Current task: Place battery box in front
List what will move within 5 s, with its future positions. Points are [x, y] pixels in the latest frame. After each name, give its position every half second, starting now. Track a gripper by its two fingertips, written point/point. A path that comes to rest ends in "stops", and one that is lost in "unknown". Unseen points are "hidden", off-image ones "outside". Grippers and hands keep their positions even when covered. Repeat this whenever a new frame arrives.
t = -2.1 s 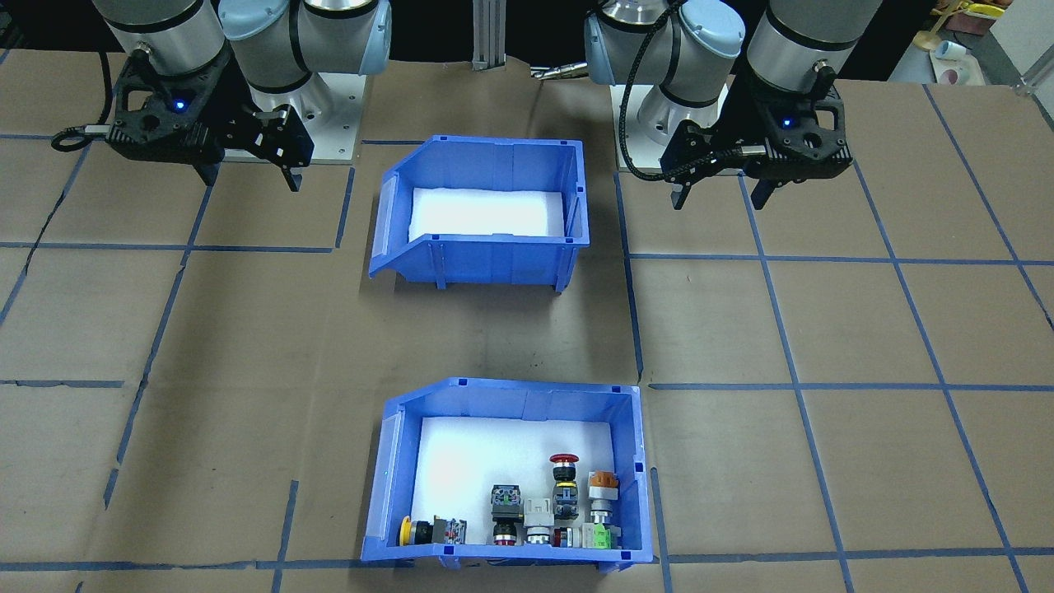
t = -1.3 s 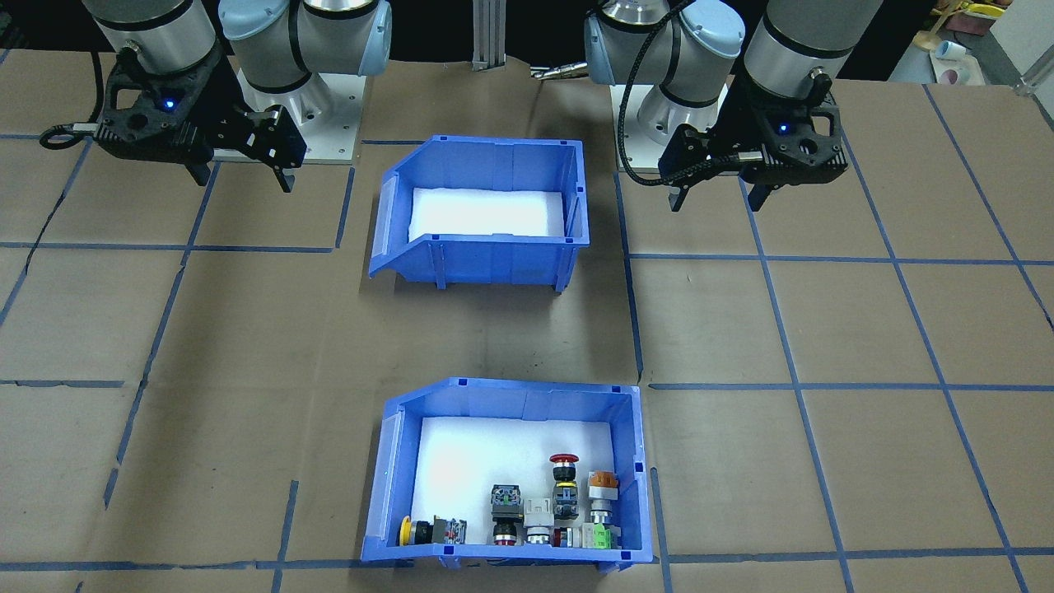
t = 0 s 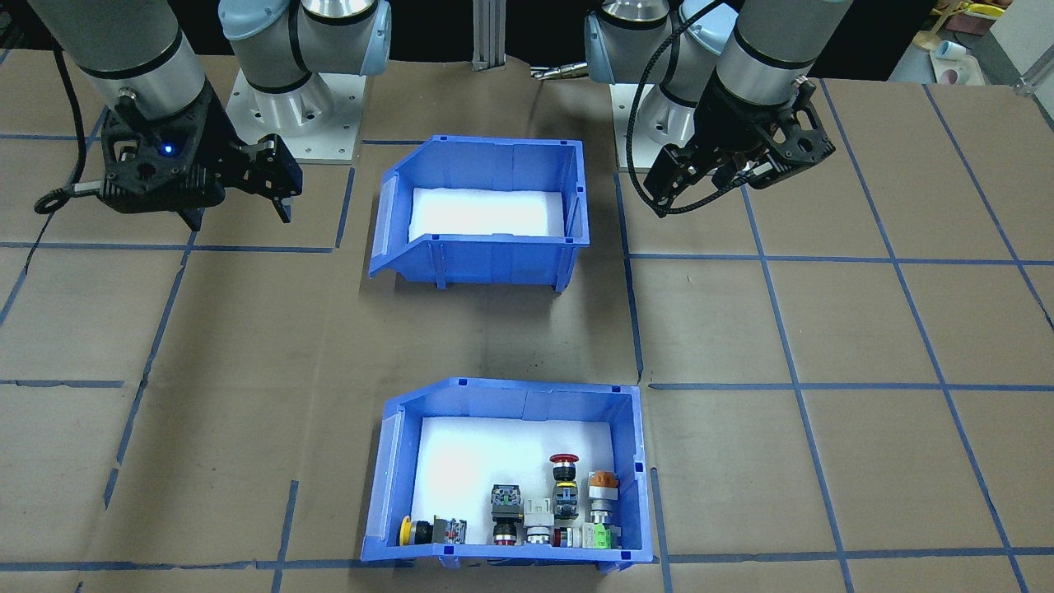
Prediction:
blue bin with dark batteries: [481, 212] [481, 212] [481, 212] [481, 212] [481, 212] [481, 212] [481, 212] [481, 212] [488, 214] [498, 215] [525, 242]
blue bin with push buttons: [509, 473] [509, 473] [509, 473] [509, 473] [509, 473] [509, 473] [509, 473] [509, 473] [471, 485] [418, 503] [339, 498]
robot's left gripper: [710, 185]/[656, 211] [636, 154]/[595, 190] [554, 123]/[530, 164] [520, 125]/[512, 164] [513, 130]/[511, 167] [512, 138]/[509, 176] [510, 152]/[508, 181] [496, 157]/[496, 165] [495, 160]/[495, 160] [494, 158]/[494, 158] [536, 185]/[536, 185]
robot's right gripper: [283, 225]/[199, 236] [280, 275]/[199, 322] [343, 306]/[288, 377] [449, 336]/[423, 413] [499, 340]/[489, 414] [549, 343]/[550, 411] [553, 363]/[556, 426] [547, 396]/[547, 416] [543, 406]/[544, 411] [498, 418]/[498, 422] [380, 424]/[380, 428]

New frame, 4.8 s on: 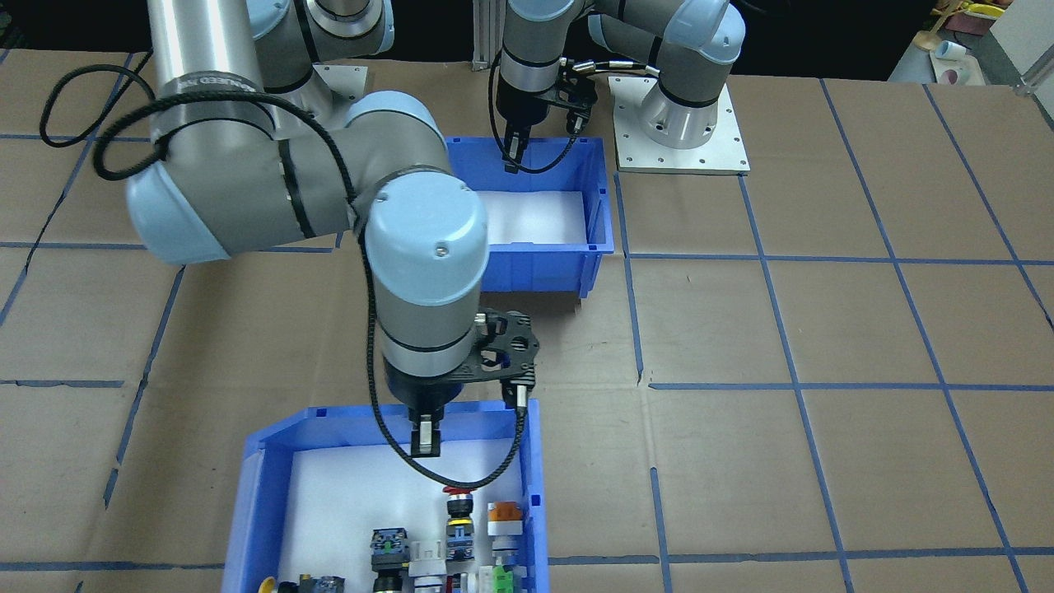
blue bin with dark batteries: [504, 216] [550, 274] [596, 332] [563, 390] [508, 445] [488, 453] [468, 461] [459, 465] stops
blue bin with push buttons: [389, 512] [280, 481] [172, 449] [143, 403] [141, 354] [155, 334] [170, 314] [191, 294] [218, 274] [245, 254] [304, 246]
robot's left gripper: [511, 168]/[511, 168] [581, 212]/[581, 212] [622, 266]/[622, 266] [576, 331]/[576, 331] [519, 380]/[519, 380] [499, 396]/[499, 396] [482, 396]/[482, 396] [485, 366]/[471, 419] [499, 357]/[483, 417] [579, 304]/[542, 358] [690, 242]/[623, 265]
robot's right gripper: [434, 427]/[434, 431] [307, 408]/[307, 412] [202, 369]/[200, 374] [158, 317]/[157, 321] [175, 282]/[174, 287] [189, 260]/[188, 264] [195, 250]/[194, 254] [217, 222]/[216, 226] [233, 206]/[232, 210] [286, 194]/[285, 198] [347, 181]/[346, 185]

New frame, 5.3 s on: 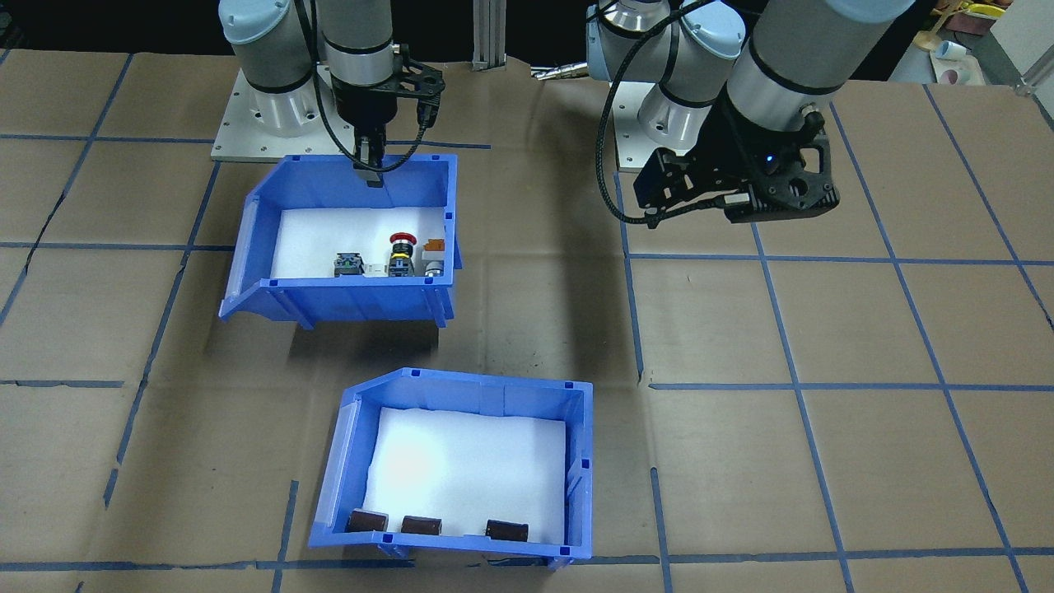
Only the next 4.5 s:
blue bin with push buttons: [344, 241] [416, 252] [429, 258] stops
robot's left gripper: [741, 209]/[664, 210] [787, 181]/[709, 174] [786, 186]/[708, 179] [774, 194]/[700, 188] [791, 206]/[714, 203] [793, 211]/[715, 209] stops
robot's right gripper: [391, 186]/[390, 190] [452, 198]/[452, 202] [459, 179]/[455, 221] [457, 170]/[453, 212] [430, 135]/[417, 179] [382, 152]/[344, 197] [314, 186]/[242, 216] [283, 223]/[198, 228] [282, 252]/[201, 244] [281, 260]/[201, 251]

